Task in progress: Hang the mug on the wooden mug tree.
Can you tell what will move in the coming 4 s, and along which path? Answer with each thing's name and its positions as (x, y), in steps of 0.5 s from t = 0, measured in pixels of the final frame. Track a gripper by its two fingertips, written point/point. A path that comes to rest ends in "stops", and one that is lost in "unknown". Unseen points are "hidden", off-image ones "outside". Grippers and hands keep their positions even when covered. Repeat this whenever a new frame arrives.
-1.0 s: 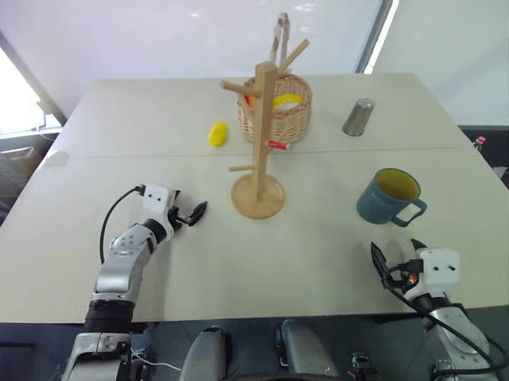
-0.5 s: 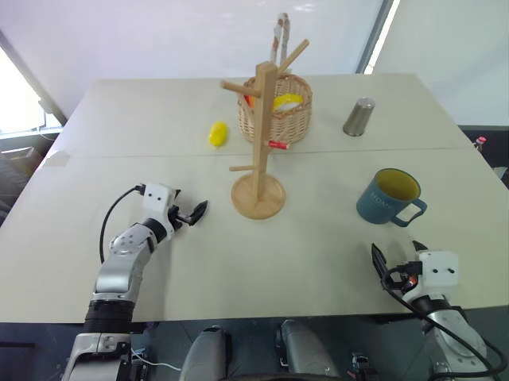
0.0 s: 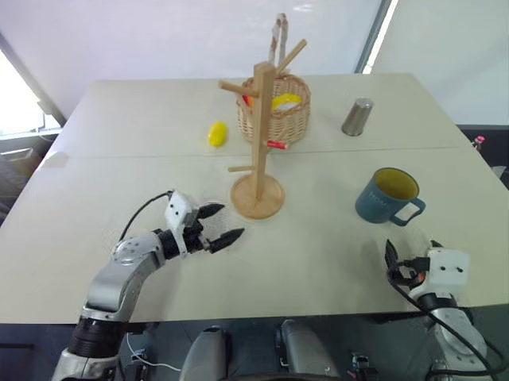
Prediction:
teal mug with yellow interior: (389, 197) (389, 197) (389, 197) (376, 203) (330, 194) (294, 179) (277, 173) stops
left gripper: (225, 206)/(245, 229) (268, 223)/(282, 260) (271, 219)/(285, 256) (269, 214)/(283, 252) (250, 197)/(266, 231) (230, 176)/(249, 211) (218, 165)/(238, 199) (213, 162)/(233, 196) (208, 159)/(229, 192)
right gripper: (387, 239)/(431, 240) (406, 218)/(444, 229) (399, 214)/(424, 221) (397, 212)/(408, 213) (352, 187)/(357, 181) (315, 162)/(320, 153) (296, 152)/(302, 138) (295, 151)/(303, 127) (293, 149)/(304, 116)

